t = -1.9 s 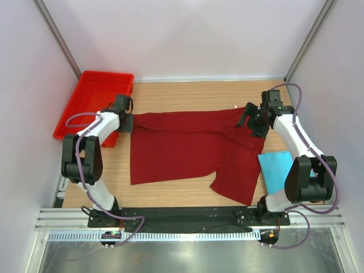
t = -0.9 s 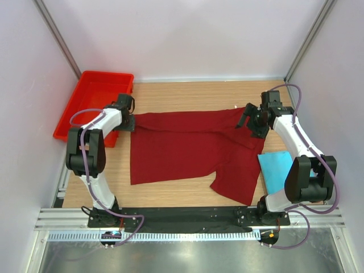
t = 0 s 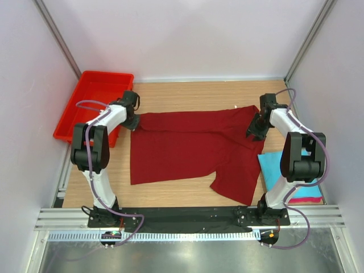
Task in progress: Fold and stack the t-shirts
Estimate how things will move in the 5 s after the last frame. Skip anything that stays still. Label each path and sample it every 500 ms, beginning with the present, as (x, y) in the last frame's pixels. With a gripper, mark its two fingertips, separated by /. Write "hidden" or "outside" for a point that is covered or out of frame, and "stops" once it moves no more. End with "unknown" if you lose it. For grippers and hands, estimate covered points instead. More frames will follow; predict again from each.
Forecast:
robot's left gripper: (135, 128)/(135, 128) (137, 131)/(137, 131) (136, 131)/(136, 131) (135, 131)/(135, 131) (134, 132)/(134, 132) (132, 123)/(132, 123) (132, 126)/(132, 126) (131, 132)/(131, 132) (128, 137)/(134, 134) (140, 116)/(141, 116) (142, 119)/(142, 119)
robot's right gripper: (247, 137)/(252, 140) (249, 144)/(256, 148) (250, 146)/(253, 148) (250, 143)/(256, 146) (254, 144)/(254, 144) (261, 123)/(261, 123) (263, 113)/(263, 113) (260, 133)/(260, 133) (254, 141)/(264, 146) (253, 107)/(258, 110) (250, 107)/(255, 110)

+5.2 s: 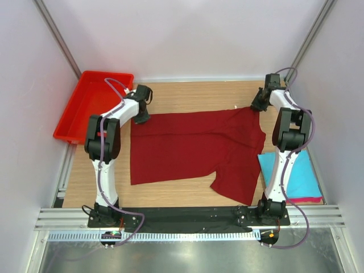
dark red t-shirt: (200, 149) (201, 146) (196, 137) stops
robot's left gripper: (141, 123)/(141, 123) (141, 122)/(141, 121) (139, 111)/(140, 110) (136, 110)/(142, 108) (161, 134)/(166, 133) (183, 133)/(187, 132) (173, 143)/(178, 142) (172, 144)/(176, 143) (172, 144)/(176, 144) (171, 147)/(175, 147) (170, 148)/(174, 148)
robot's right gripper: (252, 109)/(253, 110) (255, 105)/(255, 105) (250, 98)/(251, 99) (257, 100)/(270, 107) (246, 125)/(253, 128) (223, 110)/(231, 114) (223, 113)/(229, 116) (221, 113)/(225, 115) (221, 111)/(221, 111) (222, 113)/(225, 115) (225, 116)/(225, 116)

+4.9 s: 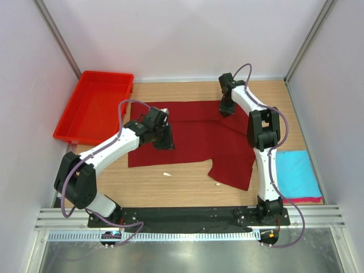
robot's left gripper: (170, 148)/(174, 148) (170, 148)/(174, 148) (169, 152)/(173, 152) (171, 152)/(175, 151) (183, 137)/(188, 136) (202, 116)/(206, 113) (204, 109)/(207, 106) (205, 110)/(208, 107) (204, 111)/(208, 107) (204, 115)/(208, 111) (207, 109)/(207, 109)
robot's right gripper: (224, 116)/(225, 116) (221, 114)/(221, 114) (213, 106)/(213, 106) (207, 103)/(207, 103) (201, 107)/(213, 107) (246, 102)/(256, 107) (237, 105)/(244, 109) (235, 107)/(242, 111) (235, 106)/(240, 109) (235, 106)/(239, 109) (236, 107)/(236, 107)

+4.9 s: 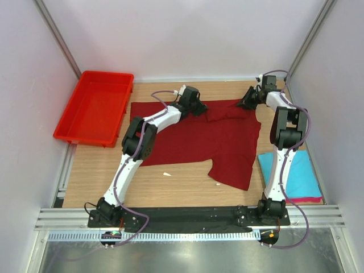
robot's left gripper: (207, 109)/(208, 109) (206, 112)/(206, 112) (207, 109)/(207, 109) (207, 108)/(207, 108) (207, 104)/(207, 104) (204, 110)/(205, 110) (205, 104)/(208, 102) (214, 120)/(216, 119) stops
robot's right gripper: (236, 106)/(236, 107) (241, 101)/(241, 101) (241, 102)/(241, 102) (240, 106)/(240, 106) (241, 100)/(241, 100) (239, 109)/(241, 110) (244, 102)/(251, 105) (235, 102)/(243, 106) (233, 103)/(237, 106) (234, 100)/(234, 100) (240, 100)/(241, 101)

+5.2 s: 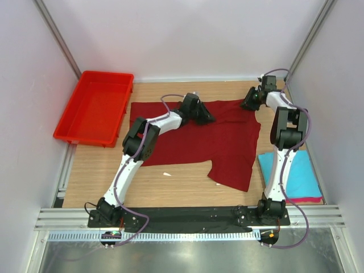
robot's left gripper: (214, 121)/(215, 120) (215, 117)/(217, 116) (213, 116)/(215, 115) (207, 111)/(210, 109) (204, 116)/(207, 113) (207, 113)/(209, 111) (208, 112)/(209, 111) (208, 111)/(210, 107) (208, 108)/(209, 107) (207, 108)/(208, 106) (211, 108)/(213, 106)
robot's right gripper: (240, 106)/(243, 108) (239, 101)/(245, 103) (232, 107)/(236, 110) (236, 101)/(242, 105) (233, 105)/(239, 108) (235, 103)/(240, 107) (238, 100)/(243, 103) (237, 98)/(243, 102) (238, 100)/(240, 101) (238, 102)/(238, 102) (238, 99)/(238, 99)

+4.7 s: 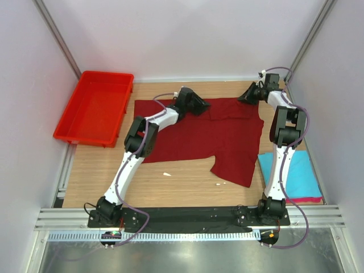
robot's left gripper: (208, 108)/(210, 105) (213, 108)/(213, 108) (207, 107)/(207, 107) (208, 99)/(208, 99) (199, 105)/(207, 100) (173, 112)/(180, 109) (134, 165)/(141, 161) (127, 166)/(133, 162) (130, 164)/(135, 161) (130, 160)/(130, 160) (129, 160)/(129, 160)
robot's right gripper: (238, 100)/(238, 100) (237, 99)/(237, 99) (240, 98)/(240, 98) (241, 96)/(241, 96) (245, 86)/(255, 92) (245, 128)/(259, 135) (239, 170)/(250, 176) (239, 170)/(250, 175) (238, 168)/(248, 174) (242, 168)/(251, 173) (247, 173)/(254, 178)

